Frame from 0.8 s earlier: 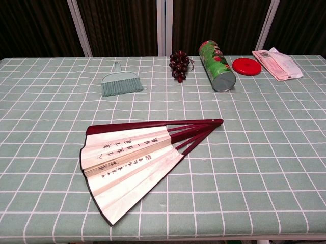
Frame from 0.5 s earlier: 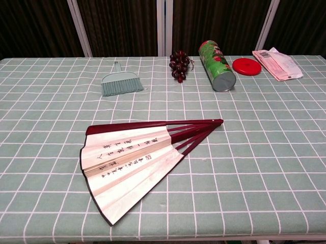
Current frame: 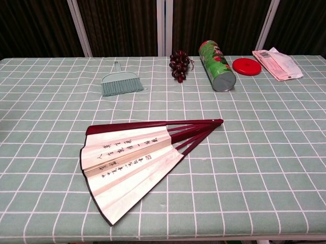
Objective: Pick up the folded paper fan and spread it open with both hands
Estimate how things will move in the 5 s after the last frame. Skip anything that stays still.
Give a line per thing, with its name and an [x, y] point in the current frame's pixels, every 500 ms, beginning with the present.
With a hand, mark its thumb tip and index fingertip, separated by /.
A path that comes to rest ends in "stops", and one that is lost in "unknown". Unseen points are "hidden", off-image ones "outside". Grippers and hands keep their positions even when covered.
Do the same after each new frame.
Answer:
paper folding fan with dark red ribs: [135, 159] [135, 159] [135, 159] [135, 159] [135, 159] [135, 160] [127, 143] [101, 85] [85, 48] [90, 35] [102, 30]
left robot hand: outside [65, 87]/[87, 62] [113, 115]/[135, 91] [131, 124]/[149, 105] [147, 131]/[161, 118] [153, 134]/[162, 123] [149, 112]/[154, 100] [124, 52]/[122, 40] [91, 9]/[91, 4] outside outside
right robot hand: outside outside outside outside outside outside outside [312, 110]/[284, 99] [251, 94]/[227, 79] [176, 68]/[162, 48] [153, 42]/[147, 25]

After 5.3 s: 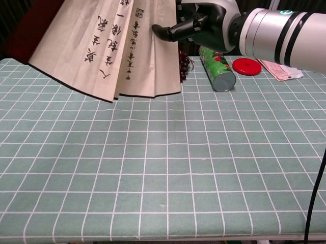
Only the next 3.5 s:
paper folding fan with dark red ribs: [110, 30] [135, 26] [143, 43] [138, 36] [137, 43] [129, 70] [122, 110] [124, 131]
left robot hand: outside [73, 7]/[64, 0] [70, 48]/[69, 29] [59, 36]/[59, 21] [56, 54]/[66, 20] [54, 90]/[91, 35] [50, 115]/[95, 57] [46, 124]/[87, 73]
right robot hand: [153, 27]/[152, 15] [204, 7]/[208, 3] [241, 15]/[240, 4] [242, 10]/[242, 3] [238, 11]/[237, 1] [251, 28]/[241, 14] [270, 61]/[249, 36] [271, 79]/[250, 36]

